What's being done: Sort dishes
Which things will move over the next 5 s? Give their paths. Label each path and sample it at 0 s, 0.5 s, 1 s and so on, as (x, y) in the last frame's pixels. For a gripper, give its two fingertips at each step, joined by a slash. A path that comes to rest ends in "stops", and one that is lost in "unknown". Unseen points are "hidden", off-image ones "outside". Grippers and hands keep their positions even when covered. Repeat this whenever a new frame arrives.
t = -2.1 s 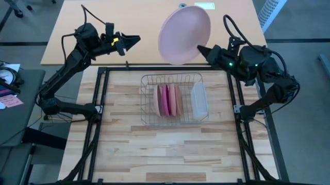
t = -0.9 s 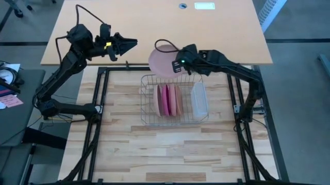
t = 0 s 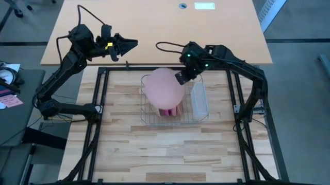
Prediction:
light pink plate: (164, 88) (173, 92) (209, 54) (216, 60) (218, 62) (209, 53) (173, 36) (162, 24) (168, 30) (179, 45) (179, 45)
robot's right gripper: (179, 80)/(179, 80) (168, 80)/(168, 80) (179, 42)/(179, 42) (188, 49)/(188, 49) (186, 51)/(186, 51) (183, 48)/(183, 48) (153, 36)/(153, 36) (169, 17)/(169, 17) (184, 29)/(184, 29) (199, 44)/(199, 44) (199, 44)/(199, 44)

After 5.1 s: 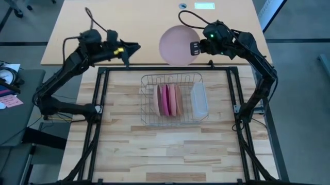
light pink plate: (179, 45) (178, 47) (176, 52) (177, 52) (175, 52) (167, 46) (139, 23) (141, 29) (143, 32) (143, 34) (150, 27)
robot's left gripper: (139, 44)/(141, 46) (149, 44)/(154, 49) (158, 48)/(163, 54) (159, 49)/(162, 51) (159, 49)/(159, 50) (150, 42)/(150, 42) (116, 24)/(116, 24) (120, 28)/(120, 28) (121, 30)/(121, 31) (123, 33)/(124, 33) (121, 42)/(125, 44)
robot's right gripper: (198, 45)/(198, 45) (196, 45)/(196, 45) (195, 47)/(195, 47) (195, 46)/(195, 46) (194, 47)/(195, 46) (195, 43)/(200, 38) (173, 7)/outside (152, 27)/(159, 17) (156, 23)/(163, 14) (159, 20)/(160, 19) (165, 16)/(165, 15)

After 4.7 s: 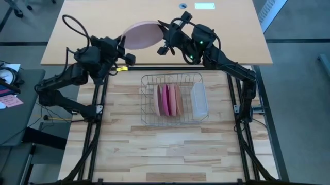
light pink plate: (143, 35) (155, 22) (154, 45) (154, 65) (154, 75) (152, 75) (149, 78) (149, 79) (153, 87) (154, 92) (152, 92)
robot's left gripper: (124, 35)/(125, 36) (113, 47)/(117, 48) (123, 80)/(125, 79) (131, 95)/(134, 94) (139, 77)/(141, 76) (123, 47)/(125, 47) (142, 59)/(147, 64) (143, 67)/(148, 74) (131, 59)/(136, 67) (136, 52)/(140, 63) (139, 59)/(140, 66)
robot's right gripper: (160, 20)/(160, 20) (172, 9)/(172, 9) (165, 20)/(165, 20) (160, 49)/(160, 49) (158, 57)/(158, 57) (156, 57)/(156, 57) (152, 61)/(152, 61) (153, 59)/(153, 59) (153, 64)/(153, 64) (156, 80)/(156, 80) (155, 80)/(155, 80)

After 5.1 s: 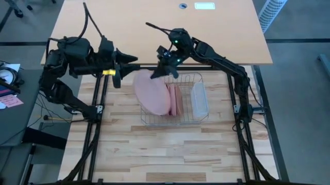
light pink plate: (152, 92) (139, 72) (141, 73) (146, 73) (147, 73) (147, 72) (149, 73) (152, 74) (151, 75) (149, 73) (149, 72)
robot's left gripper: (138, 59)/(140, 66) (124, 45)/(131, 51) (129, 55)/(135, 61) (137, 60)/(137, 61) (138, 61)/(142, 65) (140, 63)/(140, 63) (128, 48)/(128, 48) (133, 67)/(133, 67) (134, 72)/(134, 72) (133, 69)/(133, 69) (132, 68)/(132, 68)
robot's right gripper: (152, 78)/(152, 78) (149, 58)/(149, 58) (150, 55)/(150, 55) (154, 57)/(154, 57) (153, 58)/(153, 58) (154, 62)/(154, 61) (167, 53)/(171, 46) (183, 37)/(188, 30) (174, 56)/(177, 49) (162, 63)/(165, 56) (159, 59)/(160, 54)

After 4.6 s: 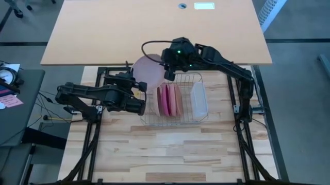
light pink plate: (148, 72) (149, 72) (151, 71) (156, 64) (156, 58) (157, 57) (161, 50) (162, 49) (161, 52) (160, 52) (156, 46)
robot's left gripper: (132, 68)/(132, 68) (132, 68)/(132, 68) (130, 75)/(134, 76) (117, 76)/(122, 77) (114, 77)/(118, 77) (119, 72)/(123, 71) (128, 51)/(133, 56) (140, 51)/(149, 58) (143, 47)/(144, 48) (139, 46)/(139, 46) (133, 39)/(133, 39)
robot's right gripper: (161, 64)/(163, 57) (159, 58)/(160, 55) (159, 56)/(159, 56) (159, 50)/(159, 50) (168, 34)/(168, 34) (173, 30)/(173, 30) (174, 33)/(174, 33) (177, 31)/(177, 31) (177, 33)/(177, 32) (178, 41)/(182, 35) (215, 66)/(219, 61)

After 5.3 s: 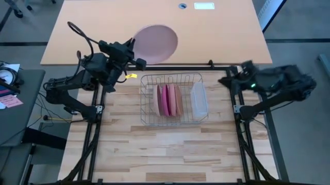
robot's left gripper: (134, 38)/(134, 38) (134, 38)/(134, 38) (135, 39)/(135, 39) (136, 39)/(136, 39) (134, 36)/(134, 36) (137, 36)/(137, 36) (139, 41)/(140, 42) (138, 39)/(139, 41) (139, 43)/(140, 45) (130, 41)/(132, 43) (130, 42)/(132, 45)
robot's right gripper: (218, 80)/(222, 77) (195, 80)/(193, 84) (179, 69)/(173, 73) (174, 62)/(167, 67) (179, 56)/(171, 60) (178, 55)/(171, 59) (179, 53)/(175, 55) (179, 52)/(177, 54) (180, 50)/(180, 50) (179, 47)/(179, 47) (181, 45)/(181, 45)

